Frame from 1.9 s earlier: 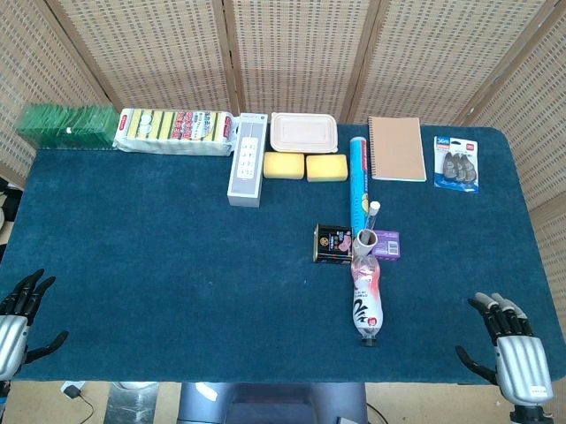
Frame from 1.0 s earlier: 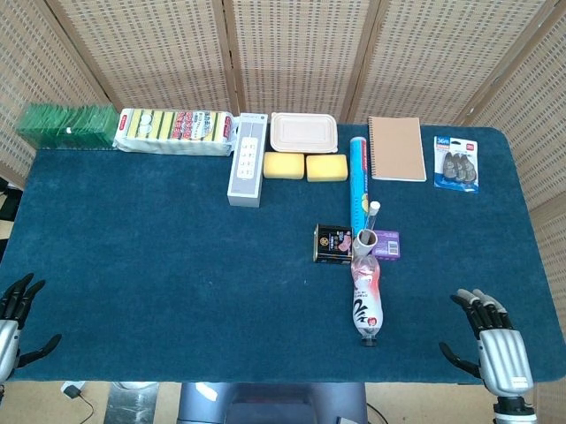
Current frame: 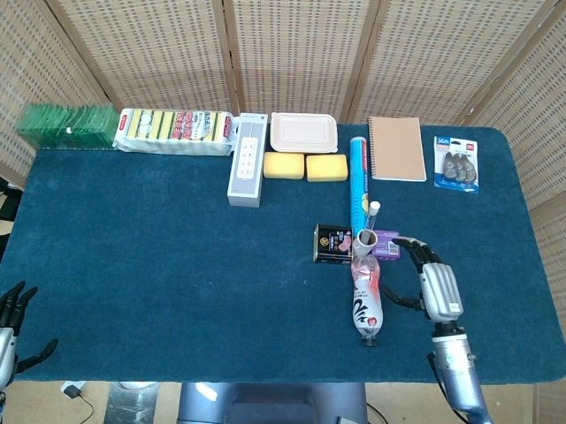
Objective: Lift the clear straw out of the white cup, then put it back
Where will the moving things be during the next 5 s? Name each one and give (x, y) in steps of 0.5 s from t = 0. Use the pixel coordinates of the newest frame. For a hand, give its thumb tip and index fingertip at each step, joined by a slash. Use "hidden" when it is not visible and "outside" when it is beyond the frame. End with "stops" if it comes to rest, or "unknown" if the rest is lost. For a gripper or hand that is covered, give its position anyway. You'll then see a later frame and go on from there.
right robot hand: (384, 288)/(394, 240) (366, 260)/(377, 217) (371, 251)/(382, 210) (363, 249)/(376, 209) (353, 248)/(365, 210) (350, 247)/(357, 212) (357, 239)/(360, 207) (363, 239)/(367, 207) (363, 240)/(370, 213) (358, 243)/(370, 217) (356, 242)/(367, 218)

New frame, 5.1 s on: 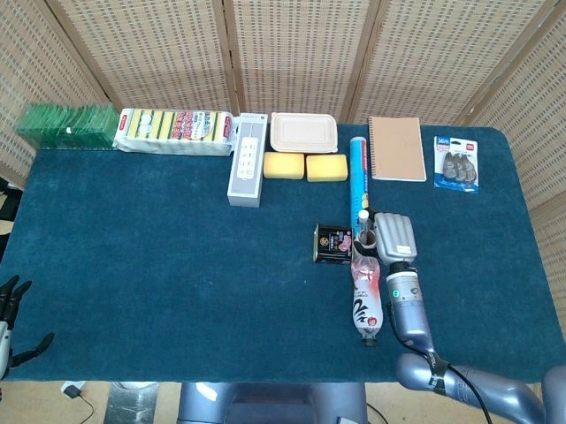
clear straw with white cap: (363, 231) (363, 235) (363, 237) (362, 238) (362, 238) (362, 238) (364, 238) (365, 235) (368, 234) (374, 232) (388, 210)
right robot hand: (356, 242)/(366, 218) (356, 242)/(364, 220) (356, 241)/(363, 221) (354, 239)/(361, 222) (353, 237)/(359, 222) (351, 233)/(359, 222) (351, 230)/(362, 222) (354, 226)/(363, 219) (357, 224)/(366, 218) (364, 219)/(374, 215) (376, 200)/(387, 200)

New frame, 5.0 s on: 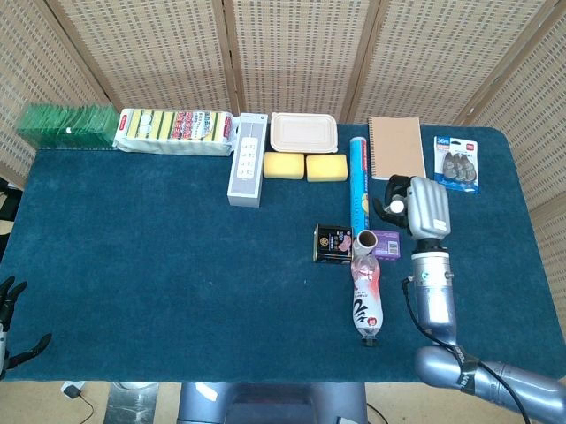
clear straw with white cap: (388, 210) (404, 213) (418, 231) (389, 246) (363, 258) (344, 260) (339, 256) (324, 256) (307, 265) (309, 248) (312, 232)
right robot hand: (376, 200)/(387, 200) (388, 203)/(402, 201) (397, 223)/(411, 223) (359, 238)/(375, 237) (341, 254)/(354, 248) (327, 263)/(336, 251) (323, 258)/(330, 246) (305, 254)/(314, 247) (289, 260)/(301, 252) (290, 242)/(304, 235) (293, 227)/(306, 220)

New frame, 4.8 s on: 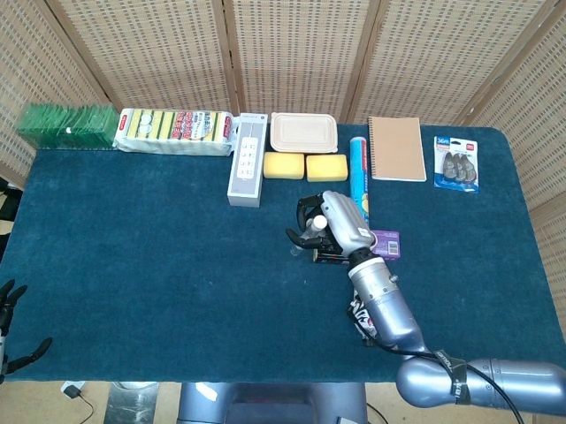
clear straw with white cap: (308, 236) (319, 226) (338, 212) (358, 202) (376, 205) (386, 209) (391, 216) (384, 221) (375, 224) (374, 225) (370, 227)
left robot hand: (50, 339)/(26, 286) (53, 338)/(30, 286) (55, 333)/(33, 281) (56, 329)/(34, 276) (56, 329)/(33, 276) (55, 329)/(32, 277) (54, 330)/(31, 278) stops
right robot hand: (288, 231)/(302, 223) (300, 222)/(313, 216) (320, 207)/(333, 201) (340, 197)/(352, 190) (357, 200)/(370, 193) (368, 203)/(381, 197) (374, 211)/(386, 205) (366, 216)/(379, 211) (358, 218)/(370, 212) (356, 219)/(368, 213) (353, 223)/(365, 216)

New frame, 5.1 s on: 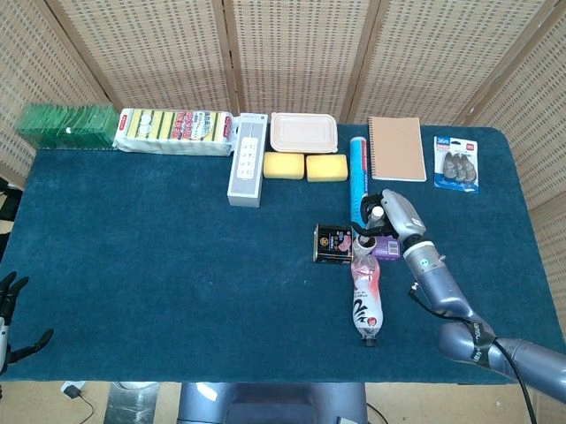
left robot hand: (52, 330)/(27, 278) (50, 329)/(25, 277) (50, 329)/(26, 277) (52, 329)/(27, 277) (51, 330)/(27, 277) (51, 330)/(27, 277) (51, 330)/(27, 277) (52, 329)/(27, 277) (51, 330)/(27, 277) (53, 330)/(28, 277) (61, 324)/(43, 270)
right robot hand: (352, 223)/(364, 217) (346, 225)/(356, 217) (346, 223)/(356, 214) (350, 223)/(360, 214) (352, 222)/(357, 211) (351, 224)/(354, 208) (348, 228)/(350, 205) (348, 229)/(351, 199) (356, 228)/(356, 190) (363, 224)/(362, 181) (393, 249)/(391, 199)

